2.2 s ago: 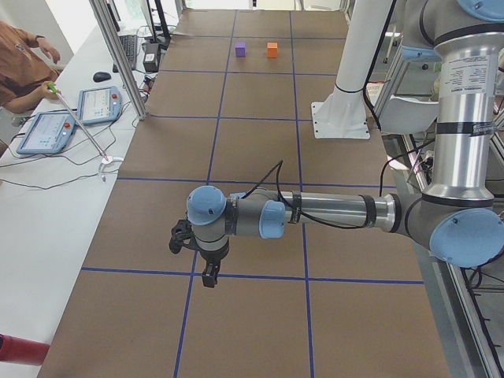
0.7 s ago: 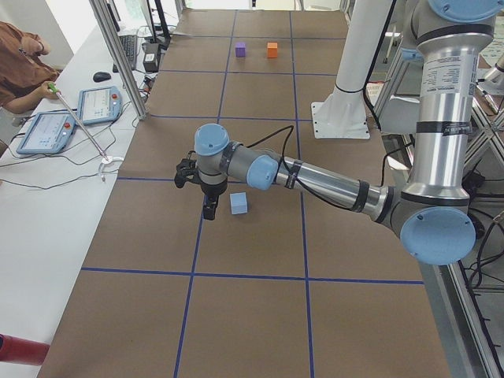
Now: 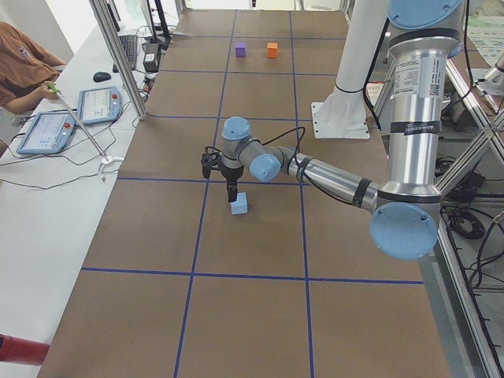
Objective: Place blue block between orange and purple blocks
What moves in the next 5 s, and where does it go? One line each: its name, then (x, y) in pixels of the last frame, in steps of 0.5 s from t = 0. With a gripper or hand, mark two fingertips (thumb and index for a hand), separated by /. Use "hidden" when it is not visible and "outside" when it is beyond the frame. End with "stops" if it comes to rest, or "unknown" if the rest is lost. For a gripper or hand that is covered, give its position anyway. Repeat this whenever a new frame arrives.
light blue block: (239, 203) (239, 203) (239, 204) (239, 204) (238, 199) (235, 175) (235, 137) (235, 127) (234, 117) stops
robot's left gripper: (230, 202)/(229, 182) (236, 205)/(235, 187) (237, 208)/(236, 191) (237, 214)/(237, 197) (236, 210)/(236, 199) (231, 180)/(231, 171) (234, 141)/(234, 132) (233, 117)/(233, 110) (231, 114)/(231, 107) (233, 116)/(234, 110) (235, 118)/(236, 108)

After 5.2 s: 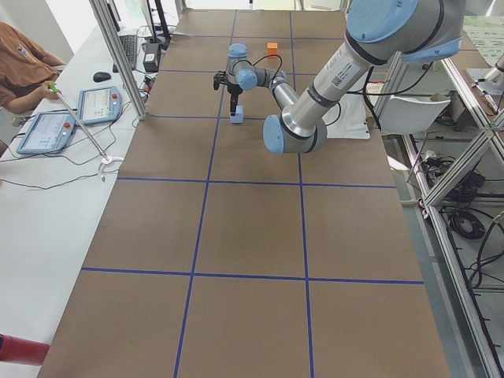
light blue block: (236, 114) (236, 114) (236, 114) (236, 114) hidden hidden hidden hidden hidden hidden (237, 92)
human hand on the right: outside outside outside outside outside outside outside outside outside (39, 40)/(42, 38) (2, 17)/(1, 9)
robot's left gripper: (232, 116)/(234, 104) (223, 109)/(224, 96) (222, 124)/(226, 110) (223, 141)/(228, 127) (215, 169)/(223, 154) (209, 183)/(219, 167) stops
robot's right gripper: (249, 3)/outside (237, 4)/outside (227, 29)/(229, 23) (232, 54)/(233, 45) (232, 84)/(234, 74) (233, 103)/(234, 93) (235, 111)/(235, 100) (236, 116)/(235, 105) (234, 118)/(234, 107) (233, 116)/(233, 109) (232, 92)/(232, 85)

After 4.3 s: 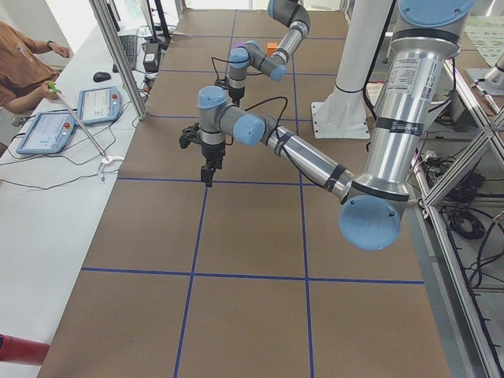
light blue block: hidden (235, 100) (240, 77) (244, 51) (249, 38) (251, 38) (253, 40) (256, 41) (255, 44) (254, 48) (254, 49)
human hand on the right: (63, 55)/(68, 57) (8, 21)/(8, 14) (2, 17)/(0, 9) (2, 17)/(0, 9) (2, 17)/(0, 9) (26, 38)/(27, 36) (52, 61)/(56, 65) outside outside outside outside
robot's right gripper: (234, 118)/(233, 110) (232, 106)/(232, 99) (234, 72)/(234, 66) (241, 48)/(240, 42) (247, 37)/(247, 32) (249, 40)/(248, 35) (251, 42)/(250, 37) (254, 43)/(253, 38) (252, 45)/(251, 41) (252, 48)/(251, 44) (253, 51)/(252, 46)

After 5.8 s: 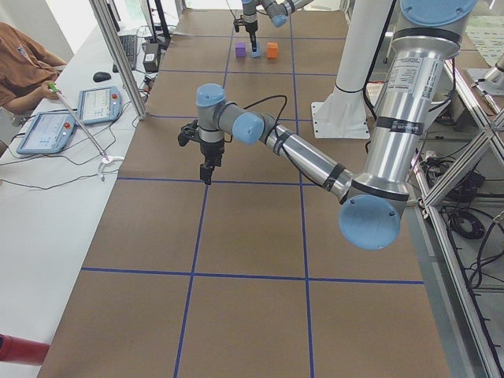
robot's left gripper: (208, 184)/(218, 167) (208, 183)/(218, 167) (206, 184)/(216, 167) (198, 202)/(210, 183) (209, 232)/(218, 210) (207, 255)/(216, 230) (213, 271)/(223, 244) (216, 274)/(225, 246) stops
robot's right gripper: (254, 51)/(253, 46) (254, 51)/(252, 43) (247, 41)/(246, 34) (241, 30)/(241, 22) (239, 15)/(241, 9) (245, 8)/(247, 4) (250, 7)/(252, 4) (251, 7)/(253, 3) (254, 7)/(255, 1) (258, 3)/outside (259, 3)/outside

